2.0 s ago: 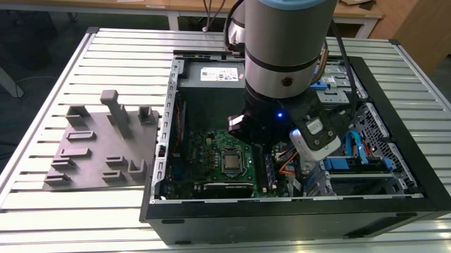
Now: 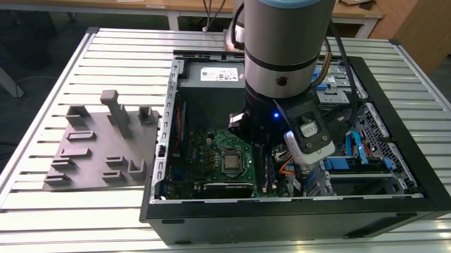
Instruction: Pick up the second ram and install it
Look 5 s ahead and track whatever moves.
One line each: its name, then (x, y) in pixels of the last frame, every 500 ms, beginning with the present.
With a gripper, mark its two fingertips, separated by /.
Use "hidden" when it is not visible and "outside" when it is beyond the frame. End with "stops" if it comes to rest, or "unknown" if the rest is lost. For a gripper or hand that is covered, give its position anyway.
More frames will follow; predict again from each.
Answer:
RAM stick: (265, 153) (265, 153) (265, 153) (264, 150) (263, 146) (261, 144) (258, 143) (253, 143) stops
gripper: (268, 151)/(266, 151) (269, 151)/(266, 151) (269, 151)/(267, 151) (268, 148)/(266, 148) (267, 143)/(265, 143) (266, 141)/(264, 141) (258, 139)/(256, 139) (254, 140)/(252, 140) stops

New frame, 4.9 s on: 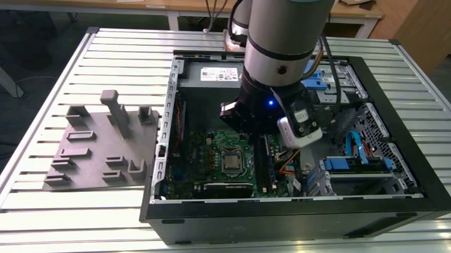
RAM stick: (252, 144) (253, 145) (255, 147) (257, 149) (259, 151) (259, 152) (259, 153) stops
gripper: (254, 141)/(252, 141) (255, 142)/(253, 142) (257, 144)/(256, 144) (261, 147)/(260, 146) (263, 149)/(261, 149) (263, 151)/(261, 151) stops

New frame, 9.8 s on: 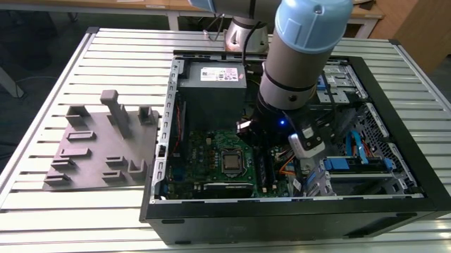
gripper: (263, 152)/(261, 152) (263, 153)/(261, 153) (263, 153)/(261, 153) (263, 154)/(261, 154) (262, 155)/(261, 155) (262, 155)/(261, 155) (262, 155)/(261, 155) (264, 155)/(259, 155) (265, 152)/(260, 152) (266, 147)/(262, 147) (266, 143)/(265, 143)

